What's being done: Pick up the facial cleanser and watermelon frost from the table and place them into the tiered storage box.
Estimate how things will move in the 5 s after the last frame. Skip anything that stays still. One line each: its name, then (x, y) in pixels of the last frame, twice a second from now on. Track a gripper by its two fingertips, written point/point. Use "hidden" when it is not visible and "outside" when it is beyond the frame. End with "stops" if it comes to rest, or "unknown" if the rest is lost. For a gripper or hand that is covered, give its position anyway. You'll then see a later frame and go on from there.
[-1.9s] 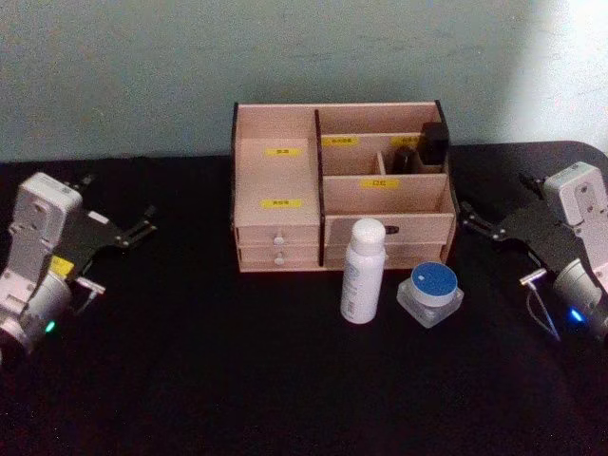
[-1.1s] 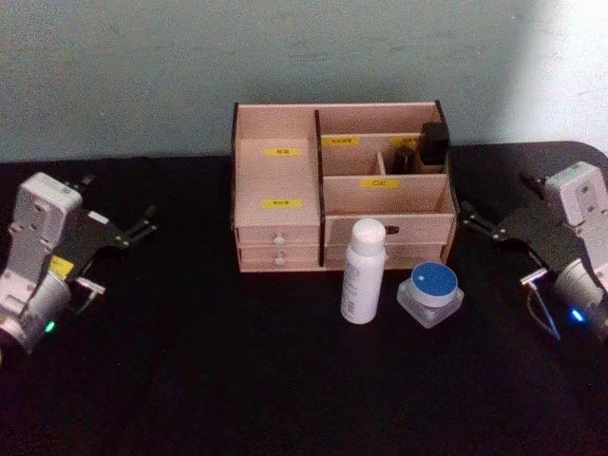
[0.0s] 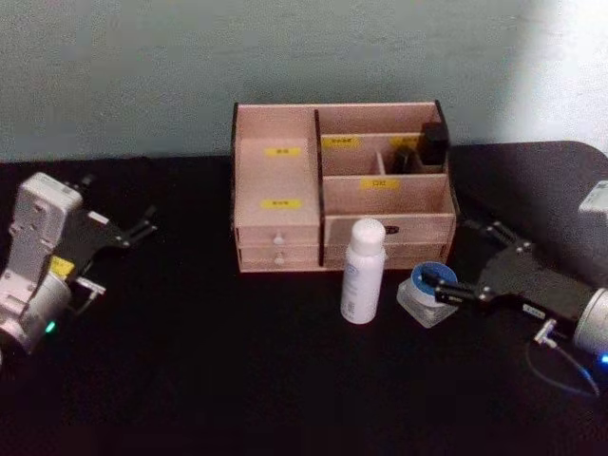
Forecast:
white cleanser bottle: (363, 272) (363, 272) (363, 272) (363, 272) (363, 272) (362, 268) (362, 245) (362, 221) (356, 137) (358, 115) (362, 115)
robot's right gripper: (426, 270)/(467, 226) (388, 291)/(422, 244) (365, 293)/(395, 247) (348, 287)/(378, 242) (347, 286)/(377, 241) (352, 277)/(371, 248) (353, 276)/(370, 250) (355, 220)/(373, 193) (350, 127)/(373, 102) (350, 113)/(373, 90) (354, 115)/(378, 94)

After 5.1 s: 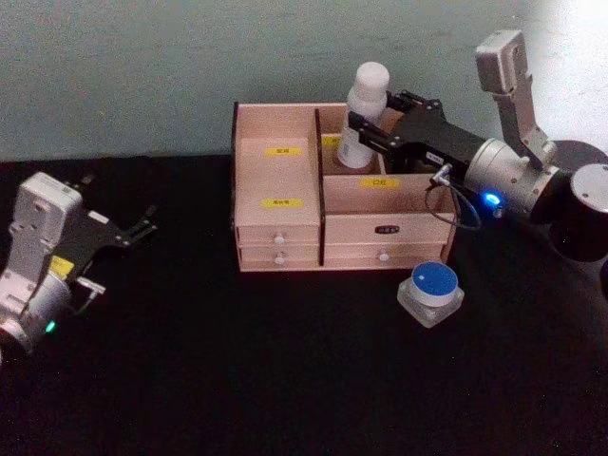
white cleanser bottle: (363, 116) (362, 127) (362, 133) (363, 139) (363, 145) stops
robot's right gripper: (354, 115)/(378, 94) (352, 127)/(375, 108) (350, 142)/(373, 123) (351, 142)/(373, 123) (346, 146)/(379, 118) (348, 142)/(387, 108) (389, 142)/(431, 105) (435, 248)/(475, 209) (430, 294)/(469, 257) (422, 299)/(459, 263) (415, 296)/(451, 262)

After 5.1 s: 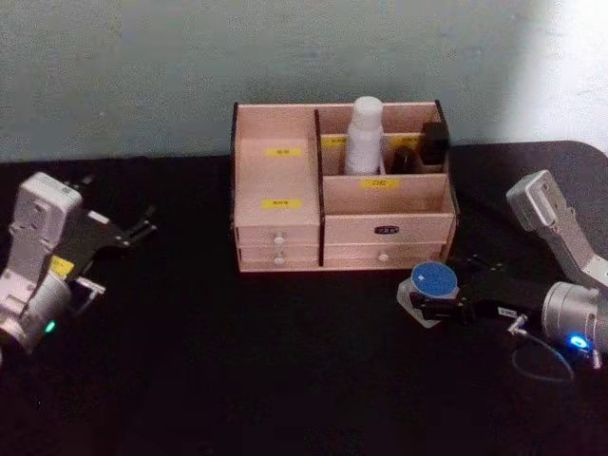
clear jar with blue lid: (430, 294) (430, 294) (421, 281) (404, 258) (388, 234) (352, 200) (317, 178) (293, 168) (282, 178) stops
robot's right gripper: (415, 296)/(451, 261) (416, 296)/(452, 261) (420, 290)/(446, 265) (419, 289)/(445, 264) (396, 250)/(421, 222) (343, 195)/(366, 163) (302, 170)/(324, 138) (284, 168)/(305, 137) (274, 178)/(294, 149) (271, 171)/(291, 143) (271, 172)/(292, 144)

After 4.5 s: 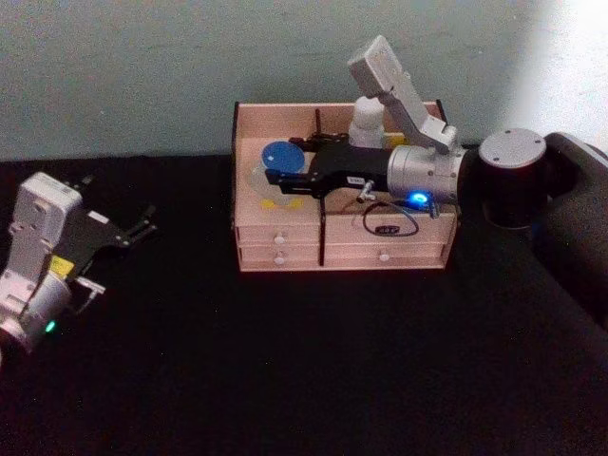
robot's right gripper: (271, 171)/(291, 143) (271, 172)/(292, 144) (268, 178)/(297, 139) (273, 164)/(303, 121) (330, 190)/(362, 144) (432, 209)/(476, 172) (517, 210)/(573, 186) (514, 237)/(568, 216) stops

